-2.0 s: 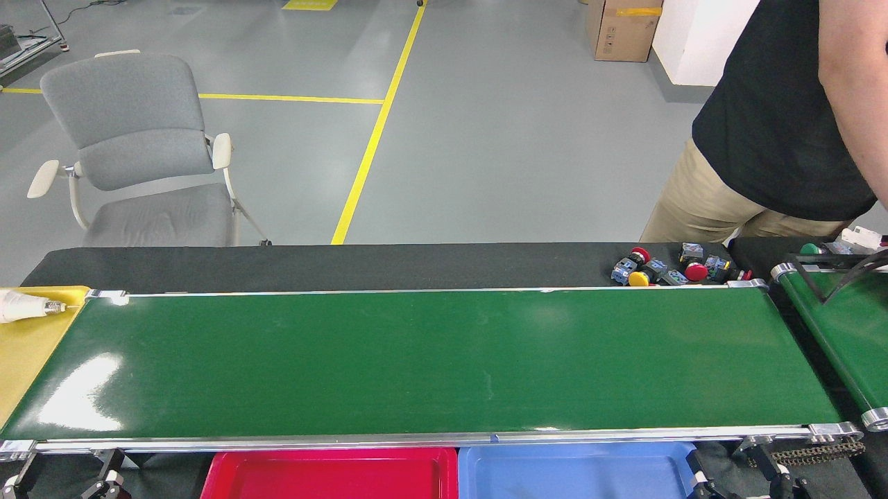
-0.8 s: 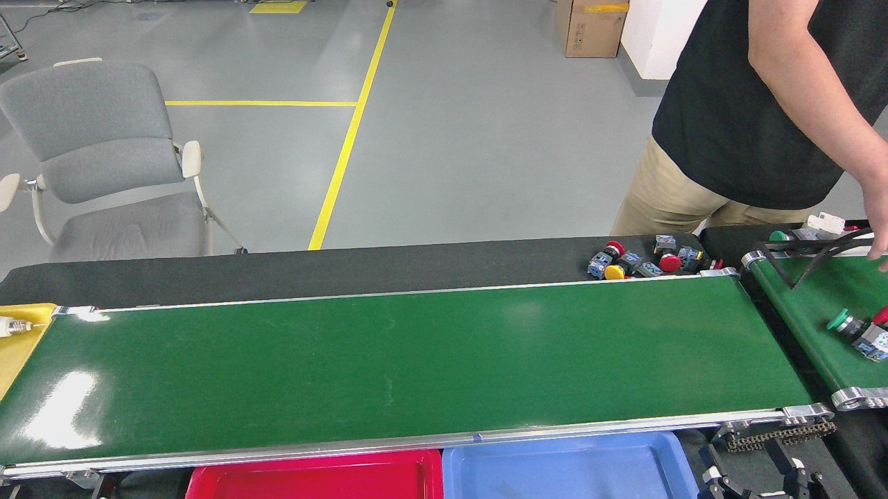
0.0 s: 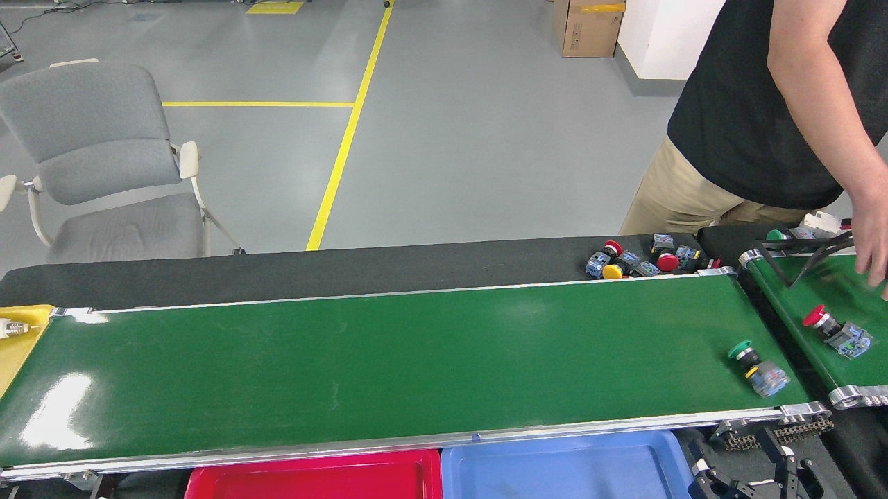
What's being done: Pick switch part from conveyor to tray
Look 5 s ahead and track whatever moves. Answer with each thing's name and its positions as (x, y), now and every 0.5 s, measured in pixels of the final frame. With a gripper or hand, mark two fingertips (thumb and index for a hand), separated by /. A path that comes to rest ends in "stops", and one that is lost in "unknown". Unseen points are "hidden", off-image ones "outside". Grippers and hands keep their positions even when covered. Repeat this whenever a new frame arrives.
green push-button switch: (758, 369) (725, 374) (698, 377) (652, 377) (551, 396) (341, 498) hidden hidden hidden hidden hidden
red push-button switch: (837, 331) (762, 365) (738, 368) (708, 370) (674, 371) (643, 375) (610, 376) (579, 377) (551, 379) (485, 394) hidden
green push-button switch: hidden (875, 319) (846, 323) (789, 328) (715, 328) (686, 330) (654, 330) (626, 332) (602, 335) (573, 337) (545, 339)
red push-button switch: hidden hidden hidden (880, 324) (849, 331) (795, 342) (740, 359) (711, 361) (686, 364) (656, 367) (627, 370)
green push-button switch: hidden hidden hidden hidden (883, 299) (861, 305) (821, 308) (778, 329) (734, 341) (703, 345) (676, 348)
white circuit breaker: (820, 225) (822, 225) (841, 220) (881, 189) hidden hidden (883, 311) (864, 314) (836, 318) (787, 328) (757, 339)
green push-button switch: hidden hidden hidden hidden hidden hidden hidden hidden hidden (871, 319) (845, 322)
yellow push-button switch: (619, 266) (620, 266) (625, 268) (627, 269) (625, 268) (626, 269) (622, 268) (622, 268) (617, 268) (834, 203) hidden
red push-button switch: (604, 258) (605, 258) (610, 259) (611, 260) (610, 259) (611, 260) (606, 259) (606, 259) (606, 258) (826, 195) hidden
human hand on the left: (887, 274)/(885, 298) (756, 175)/(748, 193) (810, 223)/(806, 242) (770, 227)/(757, 247) (782, 214)/(769, 236) (859, 187)/(838, 212) outside (644, 225)/(615, 231) (633, 250)/(606, 273) (844, 187)/(834, 221) (887, 204)/(884, 225)
human hand on the right: outside outside (824, 202)/(862, 225) (874, 169)/(887, 191) outside (867, 202)/(882, 215) outside (680, 249)/(692, 268) (662, 240)/(670, 269) outside outside
robot's left gripper: (28, 491)/(105, 481) (31, 493)/(107, 482) (39, 490)/(114, 480) (41, 490)/(116, 479) (42, 486)/(118, 475) (45, 485)/(120, 474) (41, 490)/(117, 480) (57, 487)/(133, 480) (59, 484)/(134, 478) (63, 484)/(137, 477) (63, 470)/(138, 464)
robot's right gripper: (761, 429)/(699, 438) (752, 407)/(692, 415) (728, 393)/(673, 400) (661, 377)/(659, 377) (545, 369)/(545, 370) (391, 428)/(363, 497) (667, 425)/(612, 439) (654, 387)/(596, 396) (556, 375)/(533, 383) (496, 392)/(494, 393) (399, 451)/outside

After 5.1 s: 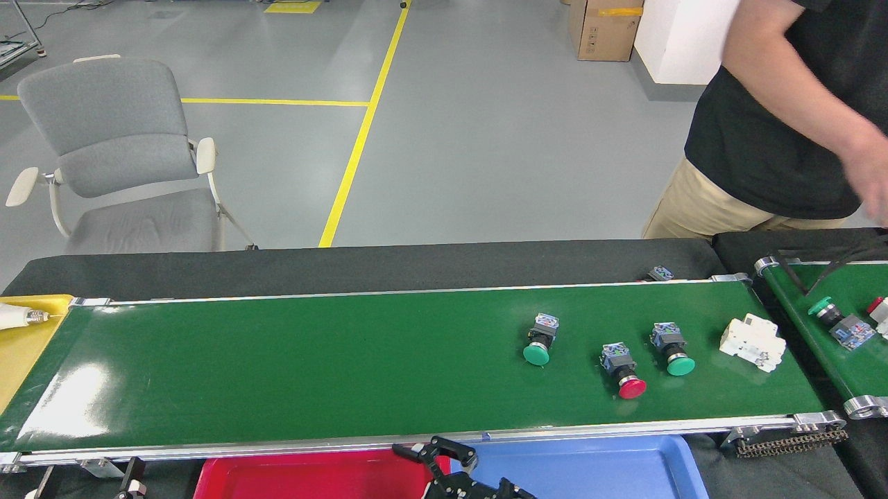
green push-button switch: (541, 340) (504, 340) (479, 341) (454, 342) (423, 343) (387, 345) (351, 346) (335, 335) (309, 336) (315, 391) (333, 484)
red push-button switch: (623, 370) (586, 370) (558, 373) (532, 373) (428, 443) (365, 495) (356, 495) (359, 493) (359, 492) (365, 492) (373, 491)
green push-button switch: (673, 348) (636, 347) (611, 349) (587, 352) (555, 353) (519, 353) (479, 354) (453, 355) (422, 356) (397, 357) (374, 358)
white circuit breaker: (753, 341) (716, 340) (691, 342) (669, 347) (638, 348) (602, 347) (563, 345) (534, 343) (494, 328) (472, 327) (451, 329)
green push-button switch: (841, 323) (762, 343) (733, 348) (711, 353) (680, 353) (644, 352) (605, 350) (579, 352) (551, 352) (515, 377) (456, 425)
white circuit breaker: (884, 315) (854, 315) (823, 319) (756, 326) (731, 328) (694, 326) (654, 323) (629, 326) (599, 327) (579, 328) (561, 330)
red push-button switch: hidden (886, 289) (869, 298) (845, 307) (799, 318) (753, 323) (714, 322) (690, 326) (661, 328) (641, 331) (622, 335)
yellow push-button switch: hidden hidden hidden hidden (880, 322) (845, 319) (785, 319) (737, 340) (715, 342) (694, 348) (675, 352)
red push-button switch: hidden hidden hidden hidden (887, 304) (859, 303) (812, 306) (770, 332) (743, 337) (729, 344) (711, 349)
red push-button switch: hidden hidden hidden hidden hidden hidden (840, 290) (813, 297) (768, 307) (734, 308) (719, 312)
red push-button switch: (658, 274) (649, 272) (652, 270) (866, 198) hidden hidden hidden hidden (882, 304) (861, 314) (838, 320)
human hand on the left: (887, 208)/(885, 227) (701, 199)/(684, 214) (668, 272)/(640, 268) (838, 184)/(826, 192) (774, 228)/(764, 248) (767, 227)/(757, 246) (755, 222)/(747, 240) (759, 226)/(751, 244) (763, 226)/(753, 244) (774, 228)/(762, 247) (784, 232)/(770, 251)
human hand on the right: outside outside (823, 187)/(834, 194) (845, 193)/(850, 210) outside outside (819, 219)/(838, 229) (825, 229)/(837, 234) (830, 222)/(839, 230) (844, 211)/(841, 226) (860, 222)/(842, 237)
robot's left gripper: (63, 471)/(138, 464) (66, 473)/(140, 468) (91, 452)/(163, 450) (106, 440)/(175, 442) (174, 400)/(235, 419) (270, 366)/(320, 389) (291, 347)/(340, 365) (295, 340)/(342, 357) (307, 327)/(322, 331) (341, 391)/(356, 406) (233, 440)/(284, 468)
robot's right gripper: (410, 438)/outside (707, 443)/(643, 442) (598, 370)/(540, 380) (530, 366)/(528, 366) (431, 407)/(394, 464) (557, 402)/(510, 428) (656, 380)/(597, 386) (611, 369)/(557, 379) (541, 341)/(533, 343) (553, 331)/(552, 331) (449, 410)/(411, 467)

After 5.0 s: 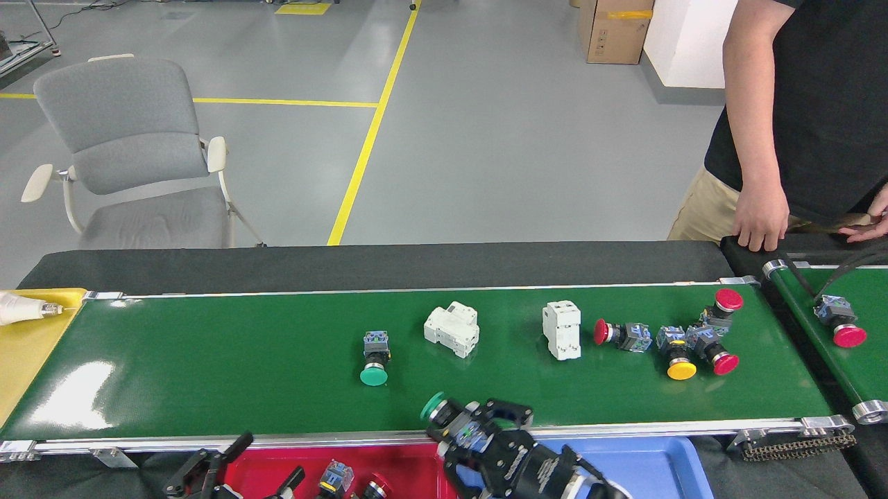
green push-button switch: (333, 484) (334, 484) (321, 489) (322, 488) (323, 487) (325, 487) (326, 485) (322, 488) (322, 486) stops
red push-button switch: (373, 491) (369, 492) (357, 493) (358, 493) (359, 492) (361, 492) (362, 492) (358, 493) (358, 492) (356, 491) (350, 491)
green push-button switch: (375, 358) (347, 359) (296, 366) (264, 367) (232, 367) (239, 429) (267, 483) (268, 495) (269, 495) (268, 494) (261, 495)
white circuit breaker: (452, 328) (426, 330) (378, 334) (348, 335) (318, 335) (290, 337) (265, 337) (231, 340) (201, 341) (172, 341) (136, 341)
green push-button switch: (457, 423) (438, 485) hidden hidden hidden hidden hidden hidden hidden hidden hidden
white circuit breaker: (562, 330) (535, 331) (486, 331) (457, 333) (425, 334) (396, 335) (371, 337) (336, 340) (303, 340) (270, 341) (228, 345)
red push-button switch: (623, 335) (596, 337) (549, 334) (519, 335) (489, 337) (449, 341) (425, 343) (391, 345) (359, 347) (327, 347) (286, 351)
yellow push-button switch: (676, 352) (649, 355) (600, 349) (570, 352) (546, 353) (442, 395) (383, 477) (368, 493) (368, 492) stops
red push-button switch: (712, 349) (687, 352) (636, 345) (606, 348) (578, 345) (548, 348) (524, 351) (490, 352) (457, 353) (425, 354) (384, 355)
red push-button switch: (720, 312) (696, 313) (646, 308) (617, 310) (589, 310) (562, 313) (539, 316) (505, 316) (473, 317) (441, 318) (400, 320)
red push-button switch: (839, 320) (786, 328) (732, 326) (704, 330) (675, 331) (649, 334) (627, 338) (594, 338) (566, 338) (548, 330) (526, 318)
human hand on the left: (784, 231)/(770, 251) (789, 234)/(777, 254) (762, 225)/(750, 243) (765, 226)/(752, 244) (766, 226)/(752, 245) (773, 229)/(758, 248) (782, 231)/(767, 250) (775, 230)/(761, 248) (773, 229)/(759, 248) (768, 228)/(754, 247) (755, 223)/(742, 243)
human hand on the right: (860, 222)/(842, 237) (844, 230)/(842, 240) (813, 222)/(819, 230) (817, 223)/(821, 231) (816, 225)/(821, 231) (822, 225)/(827, 234) (833, 229)/(836, 238) (828, 226)/(832, 235) (824, 226)/(829, 234) (820, 225)/(825, 233) (807, 221)/(812, 230)
robot's left gripper: (239, 440)/(290, 469) (138, 459)/(204, 464) (207, 396)/(265, 413) (221, 376)/(274, 389) (241, 361)/(246, 362) (223, 429)/(262, 445) (157, 481)/(220, 493) (116, 472)/(185, 475) (170, 364)/(229, 368) (148, 352)/(205, 348) (127, 349)/(171, 341)
robot's right gripper: (453, 407)/(415, 463) (496, 398)/(449, 439) (661, 403)/(600, 406) (597, 365)/(542, 372) (548, 353)/(547, 353) (457, 388)/(416, 425) (455, 409)/(407, 458) (672, 426)/(609, 428) (600, 339)/(544, 348) (584, 324)/(531, 333) (527, 312)/(521, 313)

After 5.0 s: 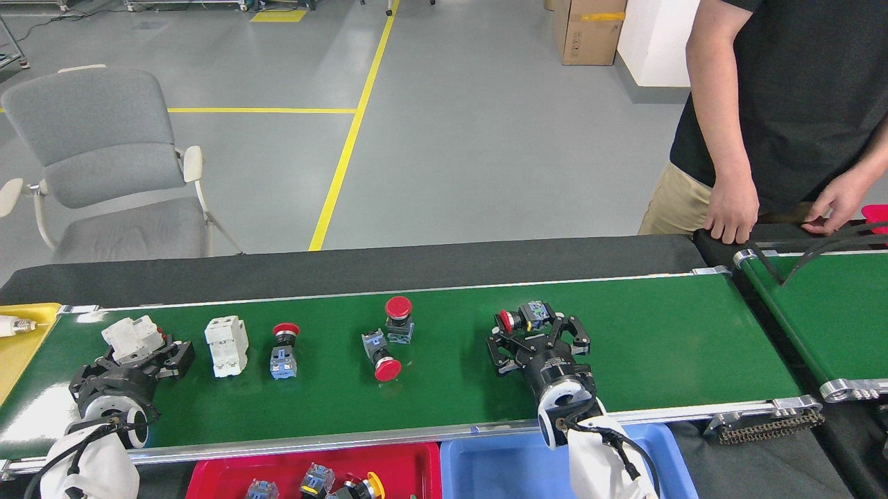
green push-button switch: (315, 485) (315, 485) (318, 485) (315, 488) (319, 488) (321, 489) (325, 487) (310, 492) (292, 497) stops
white circuit breaker: (135, 341) (144, 324) (218, 312) (380, 393) (508, 467) (505, 488) (509, 488) (496, 487) (476, 485) stops
white circuit breaker: (226, 345) (198, 348) (202, 348) (178, 344) (151, 345) (122, 345) (100, 344) (47, 360) (1, 384) hidden hidden
red push-button switch: (284, 351) (257, 353) (251, 356) (211, 363) (182, 365) (151, 365) (128, 363) (74, 379) (11, 402) hidden hidden
red push-button switch: (382, 355) (354, 358) (324, 358) (289, 362) (259, 365) (228, 367) (203, 365) (149, 379) (77, 404) (51, 409) (114, 419)
red push-button switch: (398, 320) (373, 321) (344, 323) (311, 327) (283, 329) (254, 329) (230, 329) (176, 341) (106, 364) (83, 370) (124, 367)
red push-button switch: (524, 317) (410, 386) (409, 477) (402, 482) (407, 483) (411, 483) (415, 483) (400, 484) (383, 487) stops
human hand on the left: (755, 223)/(741, 243) (755, 223)/(741, 243) (760, 225)/(746, 244) (760, 223)/(746, 243) (766, 225)/(751, 244) (769, 226)/(754, 245) (779, 230)/(764, 249) (752, 221)/(739, 240) (710, 208)/(699, 226) stops
human hand on the right: (806, 220)/(812, 230) (806, 220)/(812, 230) (812, 220)/(817, 230) (812, 219)/(817, 229) (817, 220)/(823, 231) (820, 222)/(825, 233) (831, 227)/(836, 236) (802, 216)/(809, 226) (761, 200)/(764, 211) stops
robot's left gripper: (129, 349)/(167, 341) (147, 332)/(152, 331) (221, 329)/(226, 330) (398, 419)/(406, 426) (475, 462)/outside (432, 447)/(488, 483) (66, 493)/(144, 480) (76, 445)/(147, 440) (50, 432)/(118, 420) (23, 407)/(31, 404) (125, 419)/(131, 420)
robot's right gripper: (525, 309)/(519, 310) (421, 367)/(372, 412) (424, 376)/(376, 428) (730, 426)/(664, 424) (776, 426)/(708, 422) (770, 426)/(704, 424) (731, 426)/(668, 434) (711, 426)/(648, 438) (682, 426)/(622, 442) (664, 424)/(605, 442) (663, 424)/(604, 443)

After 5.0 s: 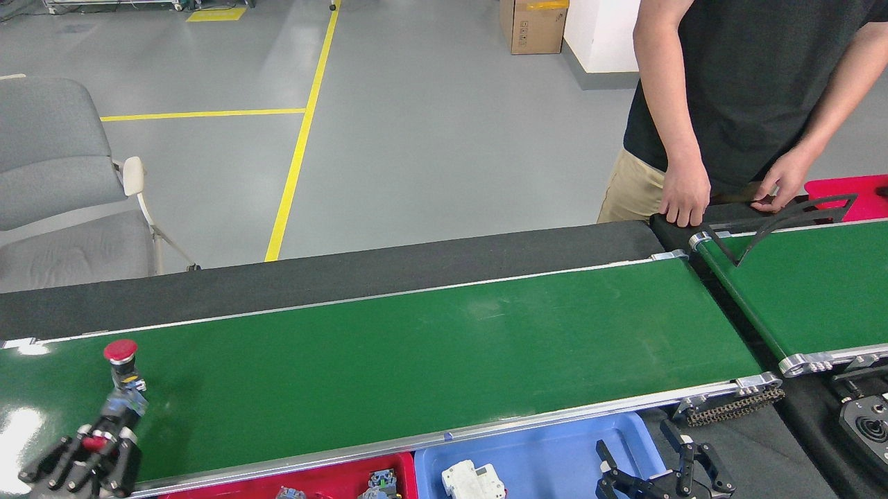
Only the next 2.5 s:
red push-button switch: (125, 366) (89, 390) (46, 400) (13, 407) hidden hidden
robot's left gripper: (119, 415)/(124, 416) outside outside outside outside outside

